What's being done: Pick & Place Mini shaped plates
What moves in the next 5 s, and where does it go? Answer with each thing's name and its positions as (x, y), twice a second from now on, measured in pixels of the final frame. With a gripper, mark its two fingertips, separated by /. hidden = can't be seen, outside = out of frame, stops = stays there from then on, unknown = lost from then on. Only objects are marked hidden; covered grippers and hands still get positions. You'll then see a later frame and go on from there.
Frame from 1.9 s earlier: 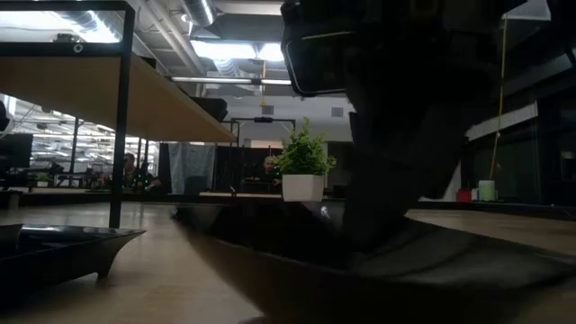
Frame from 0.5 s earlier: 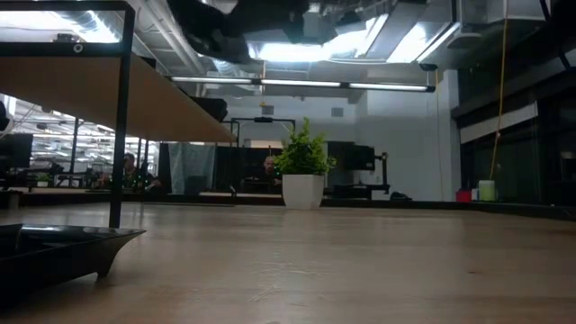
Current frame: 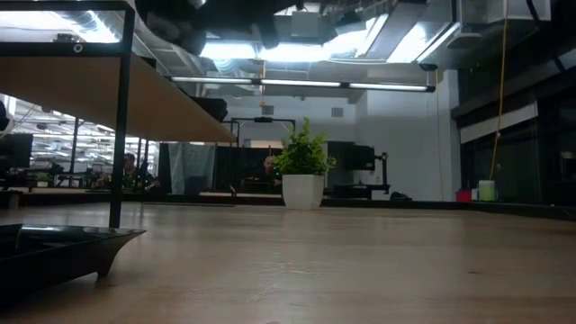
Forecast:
black mini shaped plate: (170, 14) (174, 23) (175, 32) (170, 43) (179, 55) (185, 58) (165, 54) (164, 65) (167, 80) (165, 91) (165, 91)
robot's right gripper: (194, 22)/(194, 22) (197, 28)/(197, 28) (189, 33)/(189, 33) (187, 35)/(187, 35) (190, 40)/(191, 39) (189, 40)/(191, 38) (184, 27)/(184, 27) (161, 45)/(161, 45) (172, 61)/(172, 61) (174, 49)/(177, 49) (207, 21)/(205, 29)

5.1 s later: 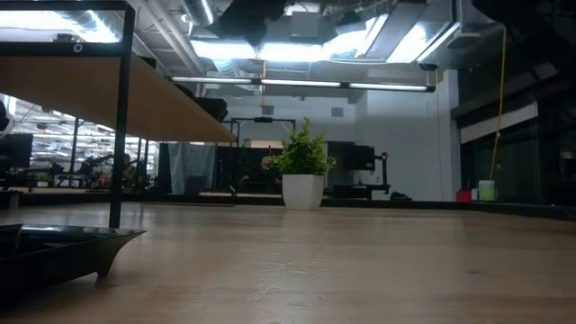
robot's right gripper: (222, 23)/(218, 33) (276, 14)/(268, 32) outside/(296, 18) (353, 60)/(338, 81) (453, 151)/(454, 159) outside (574, 154)/outside outside outside outside outside

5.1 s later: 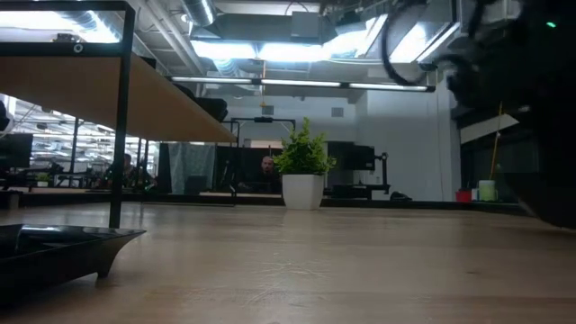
black leaf-shaped mini plate: (556, 194) (445, 156) (343, 112) (294, 75) (243, 25) (201, 21) (180, 38) (169, 51) (171, 54) (171, 52) hidden
robot's right gripper: (565, 192)/(565, 192) (437, 144)/(437, 145) (341, 98)/(341, 98) (294, 67)/(294, 68) (246, 12)/(246, 13) (197, 14)/(197, 14) (170, 37)/(170, 36) (177, 55)/(177, 55) (175, 46)/(175, 46) (181, 56)/(182, 55) (182, 59)/(185, 58)

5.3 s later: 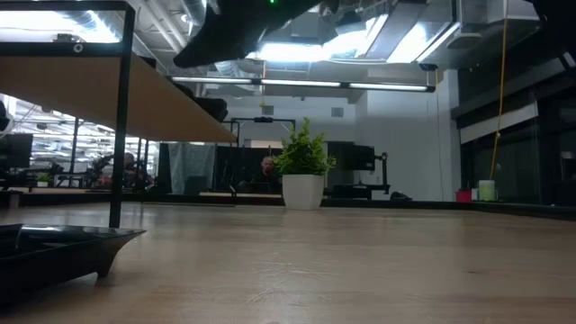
robot's right gripper: (179, 61)/(183, 62) (194, 33)/(190, 40) (292, 23)/(282, 37) (344, 36)/(328, 55) (325, 57)/(306, 69) (360, 83)/(339, 96) outside/(574, 138) outside outside outside outside

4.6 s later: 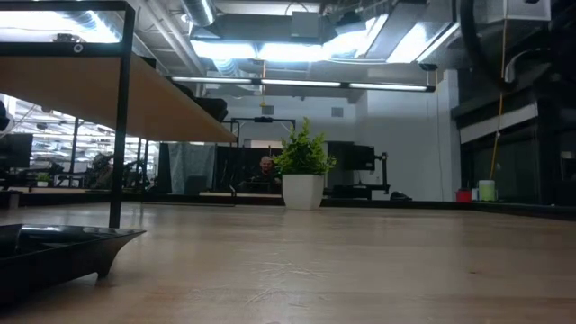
black rounded mini plate: hidden hidden hidden hidden hidden hidden hidden (569, 144) (447, 140) (346, 128) (298, 114)
robot's right gripper: outside outside outside outside outside outside outside outside (450, 131)/(450, 131) (358, 117)/(358, 117) (320, 109)/(320, 109)

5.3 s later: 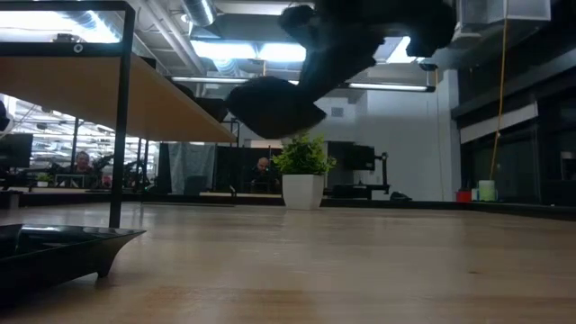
black rounded mini plate: (275, 108) (209, 43) (188, 20) (180, 9) (174, 25) (169, 38) hidden hidden hidden hidden hidden
robot's right gripper: (299, 106)/(298, 106) (231, 56)/(230, 56) (211, 39)/(211, 39) (197, 24)/(197, 23) (203, 35)/(203, 34) (184, 60)/(184, 59) (186, 74)/(185, 68) (184, 72)/(184, 61) (160, 29)/(161, 22) outside/(238, 5) (388, 76)/(367, 101)

